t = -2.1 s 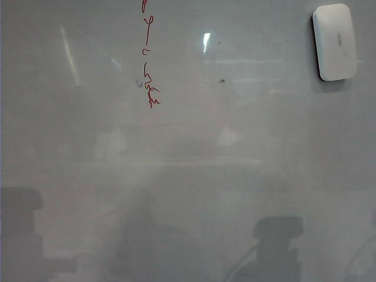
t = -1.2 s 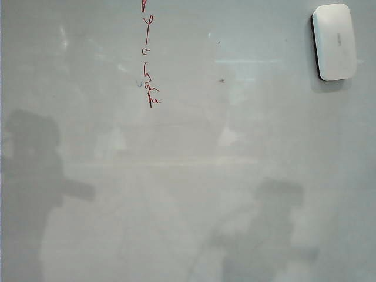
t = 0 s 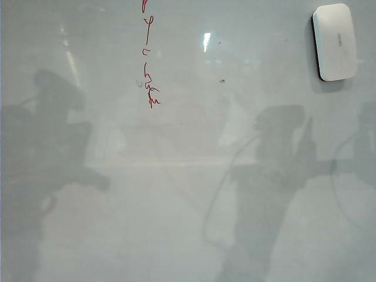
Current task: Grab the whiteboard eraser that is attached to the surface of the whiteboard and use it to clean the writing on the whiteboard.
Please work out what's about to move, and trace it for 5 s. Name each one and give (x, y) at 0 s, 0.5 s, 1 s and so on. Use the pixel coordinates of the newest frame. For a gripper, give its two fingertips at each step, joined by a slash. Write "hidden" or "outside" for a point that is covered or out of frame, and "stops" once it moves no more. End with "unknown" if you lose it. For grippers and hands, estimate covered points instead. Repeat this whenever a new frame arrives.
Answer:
white whiteboard eraser: (334, 42) (334, 42) (334, 42) (334, 42) (334, 42) (334, 42) (334, 41) hidden hidden hidden (156, 1)
black robot gripper: outside outside (327, 37)/(371, 34) (320, 44)/(364, 37) (315, 46)/(358, 39) (312, 46)/(354, 39) (311, 45)/(353, 37) outside outside outside (156, 15)/(159, 0)

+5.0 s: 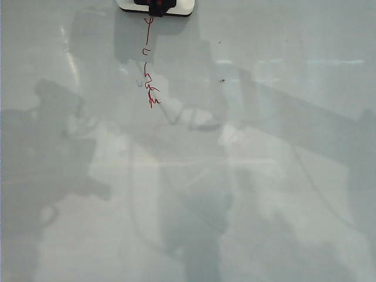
white whiteboard eraser: (156, 1) (152, 1) (142, 9) (136, 23) (134, 46) (141, 94) (149, 134) (154, 131) (160, 80) (162, 78) (160, 143)
black robot gripper: (156, 15)/(159, 0) (150, 13)/(155, 0) (140, 24)/(146, 0) (134, 41)/(140, 8) (135, 66)/(139, 28) (145, 113)/(148, 75) (158, 154)/(158, 116) (169, 153)/(164, 112) (173, 105)/(168, 62) (172, 104)/(167, 60) (170, 173)/(162, 127)

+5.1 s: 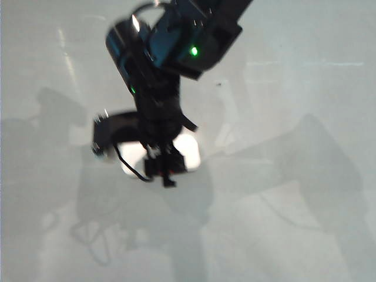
white whiteboard eraser: (160, 155) (159, 100) hidden hidden hidden (363, 8) stops
black robot gripper: (170, 184)/(162, 138) (163, 128)/(161, 83) outside outside outside (344, 2)/(375, 0) (338, 7)/(375, 0) outside outside outside outside

